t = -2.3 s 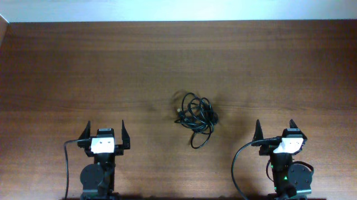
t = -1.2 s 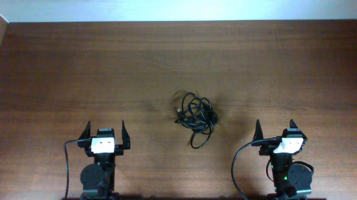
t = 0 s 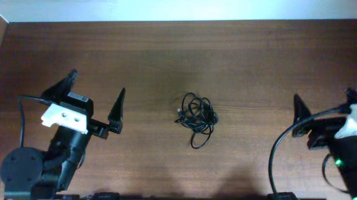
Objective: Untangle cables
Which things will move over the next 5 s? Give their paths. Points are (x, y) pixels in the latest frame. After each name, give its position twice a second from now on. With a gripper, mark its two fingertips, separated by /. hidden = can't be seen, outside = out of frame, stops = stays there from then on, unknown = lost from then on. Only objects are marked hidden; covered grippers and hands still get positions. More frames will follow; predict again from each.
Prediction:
black USB cable: (197, 116) (197, 116) (197, 116) (197, 116) (197, 116) (198, 116) (181, 72) (148, 71) (118, 72) (150, 67) (176, 44)
black cable with slim plug: (199, 121) (199, 121) (199, 121) (199, 121) (199, 121) (199, 121) (182, 83) (163, 118) (138, 117) (157, 107) (210, 55)
knotted black cable: (200, 114) (200, 114) (200, 114) (200, 114) (200, 114) (201, 114) (187, 79) (155, 113) (128, 111) (151, 98) (209, 49)
robot's left gripper: (77, 70)/(122, 86) (105, 87)/(137, 104) (165, 101)/(183, 104) (186, 111)/(203, 107) (181, 113)/(194, 105) (191, 109)/(191, 109) (178, 58)/(178, 58) (127, 12)/(128, 12) outside outside outside
robot's right gripper: (297, 91)/(346, 85) (288, 100)/(335, 89) (274, 59)/(316, 50) (275, 60)/(315, 52) (272, 61)/(311, 52) (261, 57)/(298, 45) (244, 66)/(272, 57) (206, 80)/(227, 68) (170, 88)/(183, 66) (133, 89)/(137, 68) (193, 25)/(194, 25)

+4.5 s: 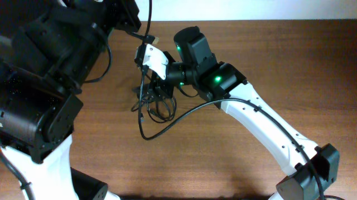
black USB cable: (150, 67) (176, 44) (233, 32) (245, 33) (221, 43) (200, 51) (212, 44) (214, 41) (211, 44) stops
black cable with slim plug: (157, 107) (210, 55) (245, 44) (251, 49) (218, 71) (188, 89) (206, 77) (209, 75) (204, 81) stops
knotted black cable: (151, 98) (209, 49) (243, 37) (248, 41) (215, 60) (185, 76) (199, 61) (205, 57) (204, 62) (201, 64) (198, 64)
robot's left gripper: outside outside (110, 11)/(117, 11) (157, 31)/(166, 33) (159, 46)/(167, 51) (174, 59)/(183, 70) (190, 72)/(190, 74) (183, 69)/(192, 83) (171, 45)/(184, 64) (169, 47)/(184, 68) (176, 61)/(187, 76)
robot's right gripper: (133, 89)/(137, 68) (193, 25)/(194, 25) outside outside (204, 17)/(204, 17) (206, 12)/(206, 12) outside outside (215, 4)/(215, 4) (211, 6)/(211, 6) (212, 3)/(212, 3)

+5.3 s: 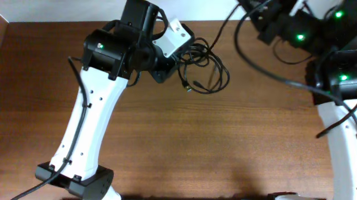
black USB cable: (216, 42) (279, 56) (329, 67) hidden hidden hidden hidden (339, 90) (337, 104) (334, 114) (324, 130)
black cable with slim plug: (205, 71) (178, 79) (155, 83) (149, 77) (148, 78) (149, 80) (146, 89) (142, 102) (147, 116) (158, 128) (158, 128)
knotted black cable: (195, 57) (168, 64) (145, 68) (141, 63) (141, 63) (142, 65) (140, 77) (138, 91) (143, 97) (153, 105) (153, 105)
robot's left gripper: (176, 62)/(176, 62) (117, 47)/(117, 47) (120, 47)/(120, 47) (123, 46)/(123, 46) (124, 49)/(124, 49) (124, 49)/(124, 49) (124, 53)/(125, 53) (124, 53)/(125, 54) stops
robot's right gripper: outside outside outside outside outside outside (290, 26)/(293, 33) (272, 5)/outside outside outside outside

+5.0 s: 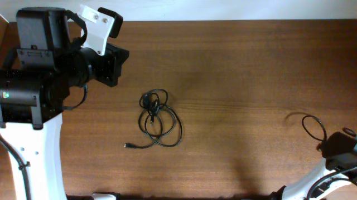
black USB cable: (325, 131) (316, 120) (293, 118) (283, 118) (279, 118) (276, 117) (267, 104) (249, 78) (210, 52) (184, 52) (203, 84)
robot's left gripper: (126, 52)/(128, 53) (129, 54)/(131, 55) (129, 54)/(131, 55) (144, 52)/(149, 55) (197, 54)/(213, 77) (210, 47)/(227, 78) (202, 51)/(213, 69) (211, 47)/(211, 47) (172, 8)/(172, 8) (139, 14)/(139, 14) (161, 22)/(161, 22)
robot's right gripper: outside outside (153, 12)/(167, 8) (162, 46)/(169, 46) (138, 49)/(150, 51) (135, 63)/(145, 63) (127, 72)/(135, 71) (130, 79)/(141, 75) (132, 94)/(145, 84) (152, 74)/(167, 61) (189, 65)/(191, 36)

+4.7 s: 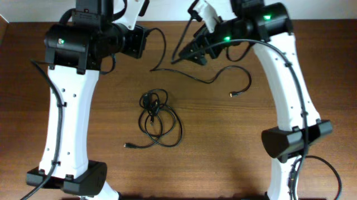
black USB cable: (196, 73) (208, 93) (200, 108) (188, 120) (182, 109) (286, 48) hidden hidden hidden hidden hidden
black cable with slim plug: (158, 128) (158, 128) (158, 128) (158, 128) (157, 127) (159, 126) (160, 126) (160, 126) (160, 126) (174, 77) (189, 40)
knotted black cable: (153, 105) (153, 105) (153, 105) (153, 105) (153, 104) (155, 103) (155, 102) (155, 102) (155, 102) (175, 61) (193, 19)
robot's left gripper: (144, 35)/(144, 35) (165, 26)/(166, 26) (161, 28)/(185, 27) (158, 23)/(186, 23) (157, 21)/(185, 20) (156, 33)/(184, 31) (155, 37)/(184, 35) (154, 36)/(184, 35) (116, 32)/(150, 26) (116, 36)/(150, 29) (144, 50)/(170, 70)
robot's right gripper: (181, 56)/(194, 37) (203, 38)/(203, 38) (215, 74)/(221, 61) (197, 108)/(192, 87) (192, 104)/(192, 104) (303, 2)/(303, 2) outside outside (182, 79)/(190, 58) (171, 73)/(171, 73) outside

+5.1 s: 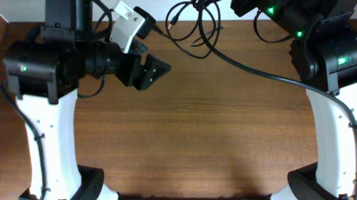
black cable with slim plug: (191, 33) (182, 47) (192, 53) (187, 57) (177, 58) (145, 43) (96, 57) (124, 63) (126, 60) (141, 62) (146, 63)
knotted black cable: (196, 10) (189, 16) (199, 25) (199, 32) (197, 33) (212, 11) (295, 13) (290, 45) (272, 43) hidden (354, 84)
robot's left gripper: (148, 50)/(170, 67) (152, 44)/(174, 61) (161, 39)/(172, 46) (180, 41)/(188, 47) (184, 37)/(204, 52) (116, 38)/(116, 38) (72, 32)/(72, 32) (115, 31)/(115, 31) (116, 31)/(116, 31) (141, 33)/(141, 33) (143, 33)/(143, 33)
robot's right gripper: outside outside outside outside outside outside outside (277, 0)/(277, 0) (331, 9)/(331, 9) outside outside

